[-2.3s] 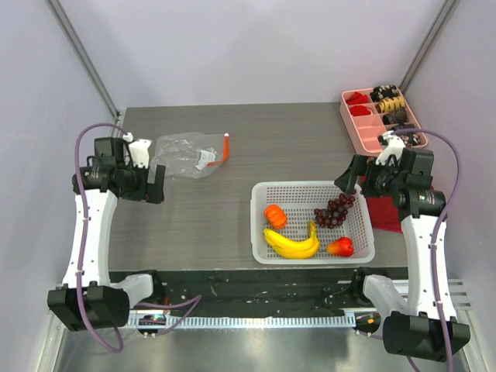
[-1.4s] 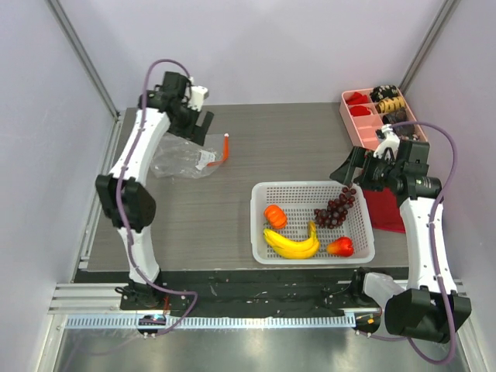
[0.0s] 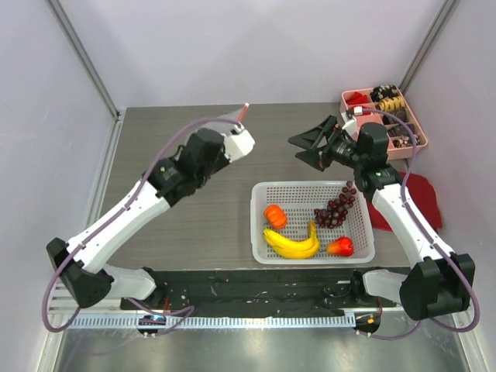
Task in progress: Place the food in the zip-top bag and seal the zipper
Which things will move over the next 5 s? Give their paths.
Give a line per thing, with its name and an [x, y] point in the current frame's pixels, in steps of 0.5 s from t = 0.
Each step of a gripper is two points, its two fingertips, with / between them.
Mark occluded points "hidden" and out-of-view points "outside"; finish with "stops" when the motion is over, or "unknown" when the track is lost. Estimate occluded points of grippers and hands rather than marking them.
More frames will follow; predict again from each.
clear zip-top bag with orange zipper: [217, 132] [221, 137] [227, 139] [224, 144] [242, 149] [248, 162] [250, 171] [245, 172] [235, 170] [221, 175] [217, 190]
robot's left gripper: [210, 152]/[210, 152] [220, 144]/[220, 144] [227, 138]/[227, 138] [229, 142]/[229, 142] [222, 137]/[236, 156] [209, 154]/[233, 170] [239, 167]/[252, 178] [242, 165]/[248, 171] [226, 163]/[234, 168] [197, 178]/[197, 178] [195, 192]/[208, 197]
robot's right gripper: [291, 139]/[297, 154] [276, 140]/[282, 155] [268, 130]/[272, 148] [264, 129]/[267, 141] [265, 134]/[265, 134] [273, 148]/[273, 148] [269, 156]/[269, 156] [263, 160]/[263, 160] [257, 161]/[257, 161] [261, 174]/[261, 174] [239, 187]/[239, 187]

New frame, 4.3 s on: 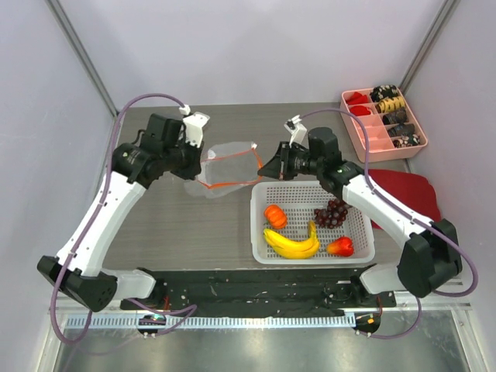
clear zip-top bag with orange zipper: [222, 170] [219, 186] [216, 196] [216, 198] [207, 201] [204, 202] [199, 200] [195, 201] [192, 202] [190, 199] [189, 190]
yellow bananas: [292, 243] [292, 243] [292, 243] [292, 243] [292, 243] [292, 243] [292, 243] [292, 243] [291, 237] [286, 213] [277, 161]
robot's left gripper: [200, 169]/[200, 169] [193, 194]/[206, 198] [199, 185]/[204, 187] [197, 186]/[198, 186] [185, 191]/[185, 191] [194, 194]/[194, 194] [195, 194]/[195, 194] [195, 196]/[195, 196] [196, 197]/[196, 197] [198, 193]/[199, 193] [194, 179]/[195, 179]
robot's right gripper: [260, 172]/[260, 172] [240, 181]/[240, 181] [242, 188]/[242, 188] [243, 191]/[243, 191] [246, 196]/[250, 188] [279, 214]/[288, 190] [311, 221]/[318, 215] [308, 225]/[314, 221] [307, 227]/[312, 224] [303, 190]/[303, 190] [301, 139]/[302, 139]

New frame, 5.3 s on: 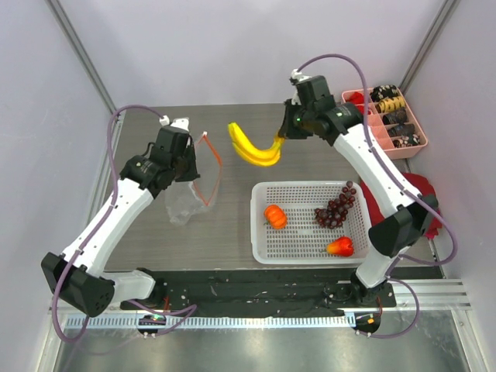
clear zip-top bag with orange zipper: [193, 182] [187, 168] [183, 162] [193, 155] [194, 137] [199, 133] [201, 134] [223, 161] [219, 165] [220, 153] [219, 155]
yellow bananas: [254, 149] [234, 164] [230, 169] [225, 161] [222, 140] [222, 130] [222, 132] [245, 166] [235, 172] [238, 165] [236, 164]
robot's left gripper: [195, 171]/[195, 171] [200, 162]/[200, 162] [208, 158]/[208, 158] [223, 163]/[223, 163] [227, 149]/[227, 149] [234, 149]/[234, 149] [235, 143]/[235, 143] [231, 129]/[231, 129] [229, 135]/[229, 135] [231, 130]/[231, 130] [232, 130]/[232, 130]
robot's right gripper: [281, 135]/[282, 135] [255, 140]/[256, 140] [257, 163]/[258, 163] [253, 152]/[254, 152] [248, 138]/[249, 138] [250, 129]/[250, 130] [248, 133]/[249, 133] [228, 135]/[236, 138] [271, 133]/[281, 139] [249, 155]/[261, 159] [245, 156]/[258, 164]

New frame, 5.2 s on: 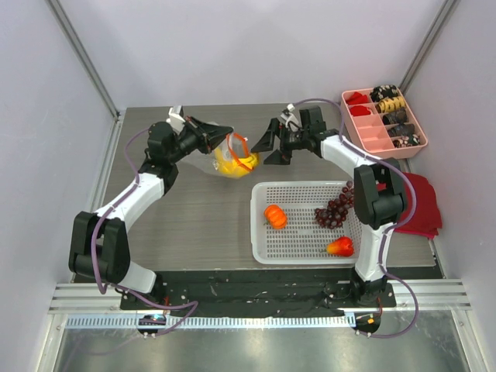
clear zip-top bag with orange zipper: [219, 155] [223, 157] [233, 159] [230, 164] [232, 162] [223, 174] [218, 189] [222, 187] [221, 189] stops
yellow bananas: [235, 164] [236, 164] [239, 165] [233, 171] [237, 169] [228, 181] [223, 201] stops
robot's left gripper: [232, 129]/[232, 129] [232, 127]/[232, 127] [236, 128]/[236, 128] [237, 129]/[237, 129] [233, 145]/[233, 145] [188, 179]/[188, 179] [181, 188]/[194, 191] [195, 176]/[205, 177] [205, 174]/[206, 174] stops
robot's right gripper: [251, 152]/[263, 162] [244, 151]/[246, 157] [229, 149]/[232, 152] [264, 145]/[278, 147] [268, 161]/[268, 161] [234, 168]/[234, 168] [236, 165]/[236, 165] [235, 166]/[235, 166] [233, 167]/[233, 166] [263, 178]/[280, 164] [275, 218]/[292, 203]

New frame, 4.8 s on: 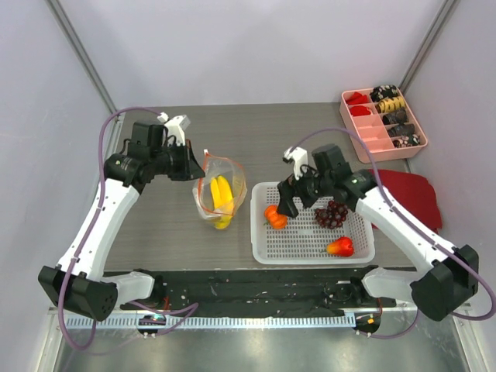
small orange pumpkin: [275, 216] [275, 216] [277, 204] [272, 165] [242, 184] [217, 200] stops
bunch of dark red grapes: [335, 209] [335, 209] [335, 209] [335, 209] [335, 209] [335, 209] [335, 209] [335, 209] [335, 209] [331, 211] [320, 161]
robot's right gripper: [278, 210]/[294, 195] [269, 220]/[285, 206] [276, 216]/[283, 209] [265, 148]/[275, 140] [218, 180]/[225, 169] [252, 158]/[272, 140] [324, 187]/[351, 189] [331, 202]/[356, 210] [326, 207]/[346, 216] [331, 210]/[333, 211] [328, 160]/[331, 161]

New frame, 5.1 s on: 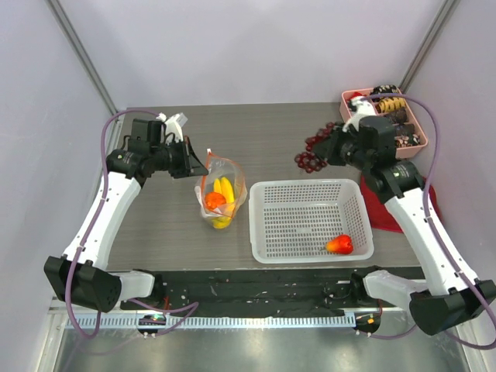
bunch of dark red grapes: [318, 149] [234, 156] [224, 176] [228, 186] stops
robot's right gripper: [315, 148]/[317, 148] [232, 157]/[234, 155] [219, 192]/[231, 168] [251, 180]/[266, 149] [324, 231]/[330, 210] [338, 251]/[344, 231] [337, 250]/[343, 231] [338, 242]/[340, 235] [331, 236]/[338, 214] [343, 258]/[349, 236] [339, 241]/[344, 226]

